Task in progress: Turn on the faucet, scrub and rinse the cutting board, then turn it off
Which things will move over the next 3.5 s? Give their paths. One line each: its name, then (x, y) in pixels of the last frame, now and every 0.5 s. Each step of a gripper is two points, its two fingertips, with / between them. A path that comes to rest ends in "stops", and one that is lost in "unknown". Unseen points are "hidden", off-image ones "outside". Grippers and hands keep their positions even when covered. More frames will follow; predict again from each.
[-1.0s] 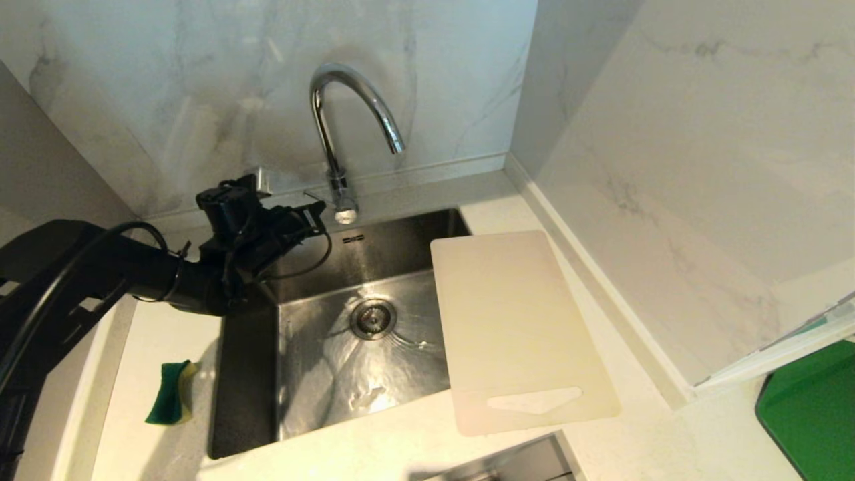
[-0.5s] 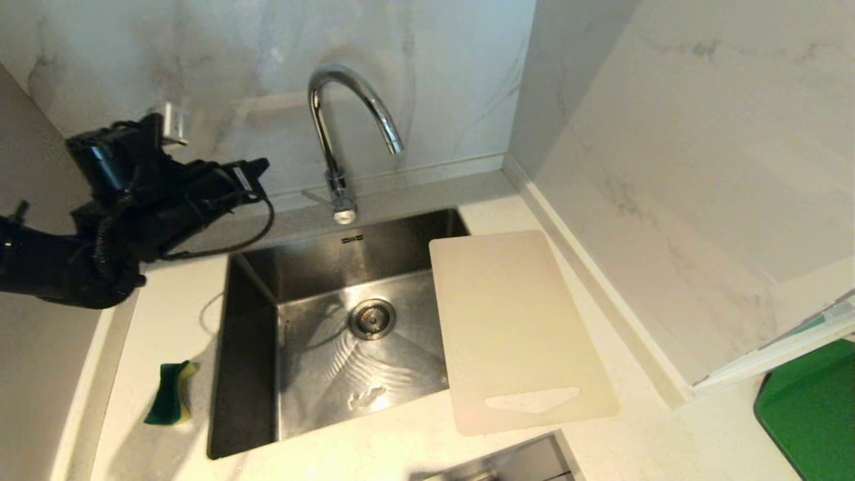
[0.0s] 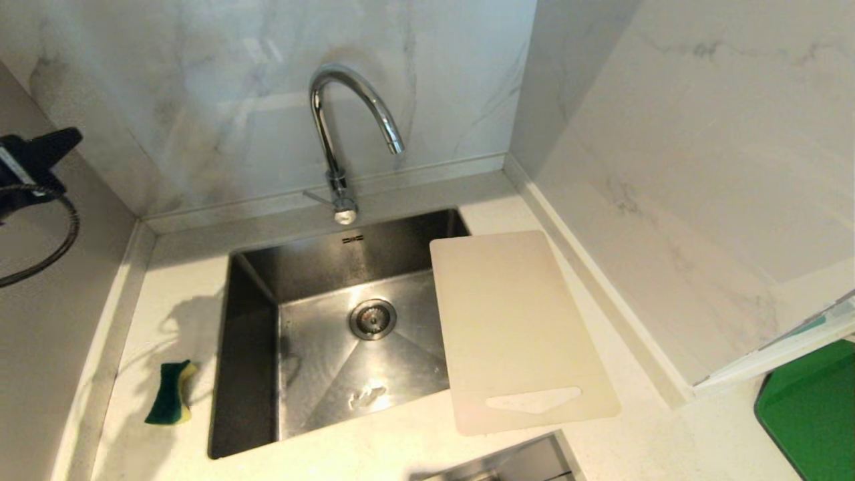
robot's left gripper: (81, 146)/(82, 145) outside outside outside outside outside stops

